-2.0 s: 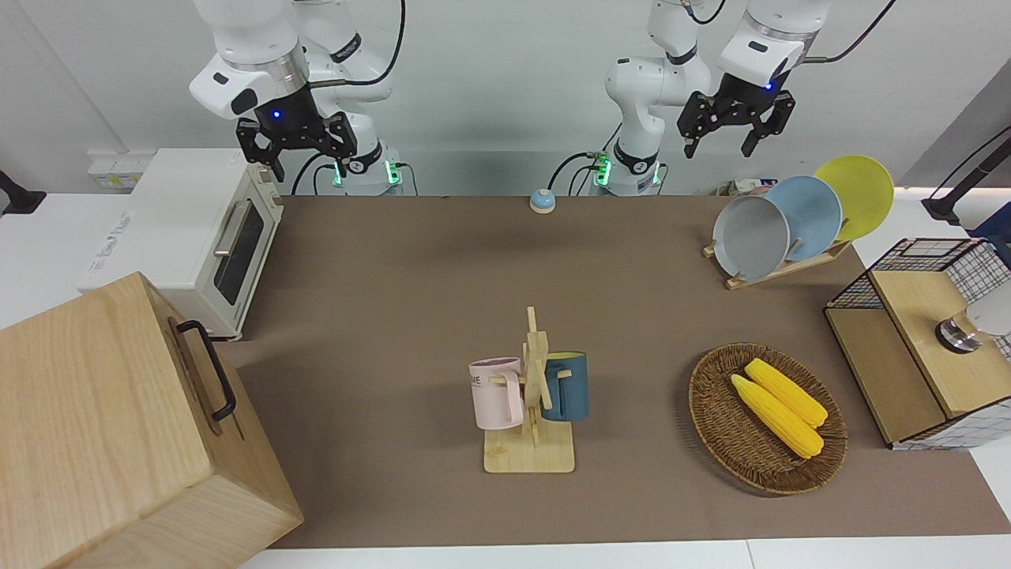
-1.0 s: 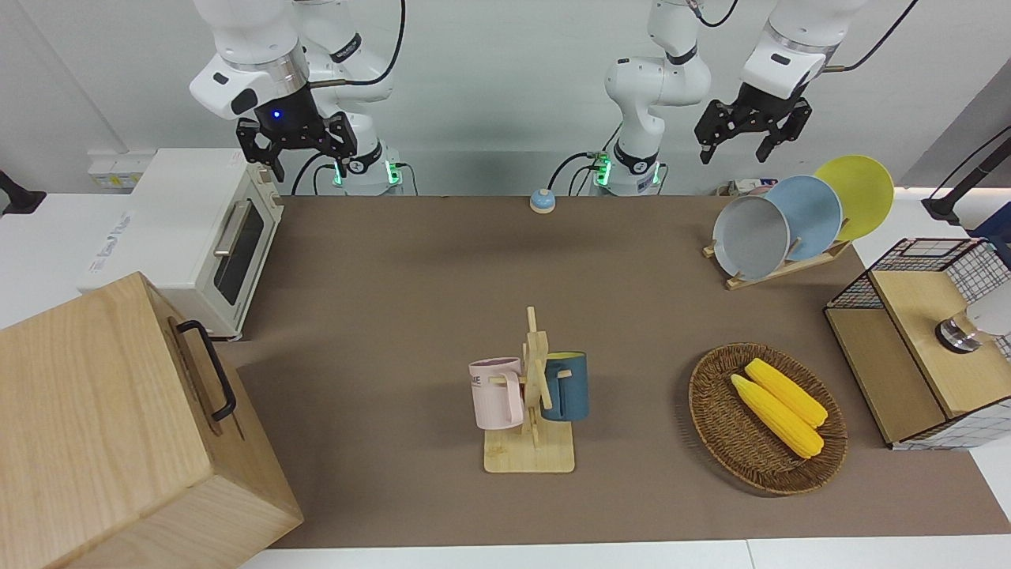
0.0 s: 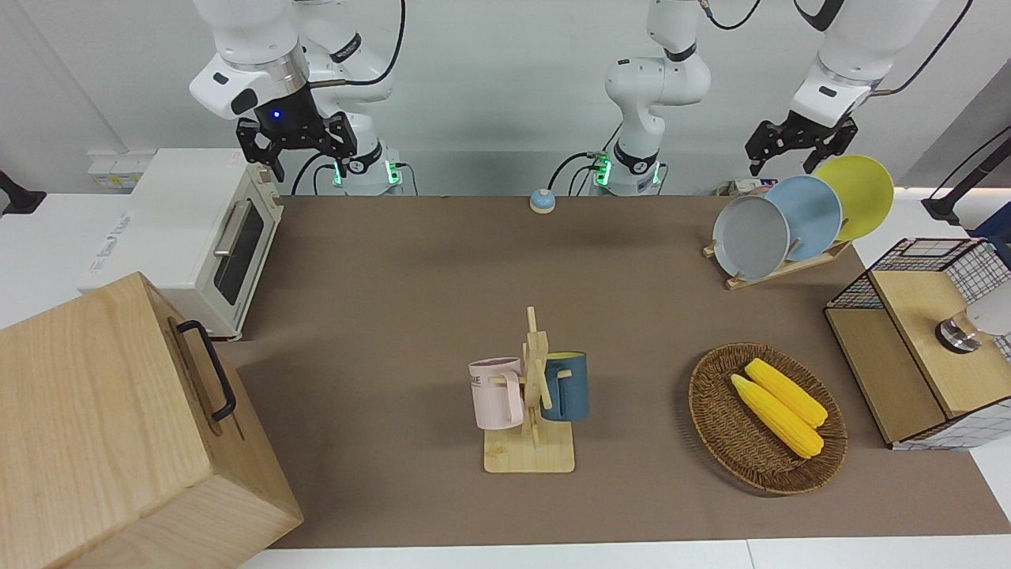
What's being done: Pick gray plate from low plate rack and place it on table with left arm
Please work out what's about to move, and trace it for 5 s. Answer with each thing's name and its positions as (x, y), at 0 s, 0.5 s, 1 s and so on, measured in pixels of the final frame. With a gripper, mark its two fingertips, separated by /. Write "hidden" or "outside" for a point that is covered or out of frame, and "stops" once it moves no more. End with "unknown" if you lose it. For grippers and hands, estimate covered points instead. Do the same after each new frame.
gray plate: (750, 237) (750, 237) (750, 237) (750, 237) (750, 237) (750, 237) (750, 237) (753, 233) (756, 227) (760, 201) (739, 190)
robot's left gripper: (761, 178)/(810, 175) (758, 194)/(804, 191) (759, 210)/(803, 208) (752, 220)/(795, 218) (747, 227)/(789, 225) (746, 229)/(787, 227) (762, 232)/(769, 232) (763, 232)/(769, 232) (767, 227)/(773, 226) (774, 197)/(780, 196) (754, 186)/(760, 185)

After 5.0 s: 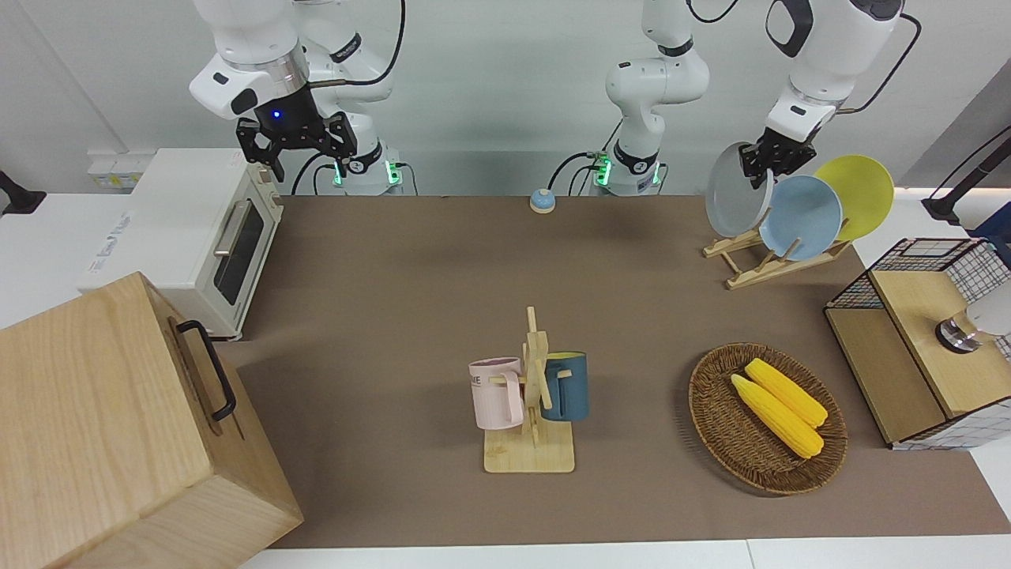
gray plate: (739, 190) (726, 190) (670, 194) (655, 217) (653, 223) (649, 229) (644, 233) (638, 241) (640, 254) stops
robot's left gripper: (754, 186)/(760, 185) (718, 185)/(723, 185) (688, 195)/(692, 195) (671, 219)/(675, 221) (666, 233)/(669, 234) (661, 237)/(664, 239) (659, 238)/(663, 241) (655, 232)/(678, 244) (672, 229)/(703, 243) (694, 213)/(732, 223) (733, 174)/(779, 178)

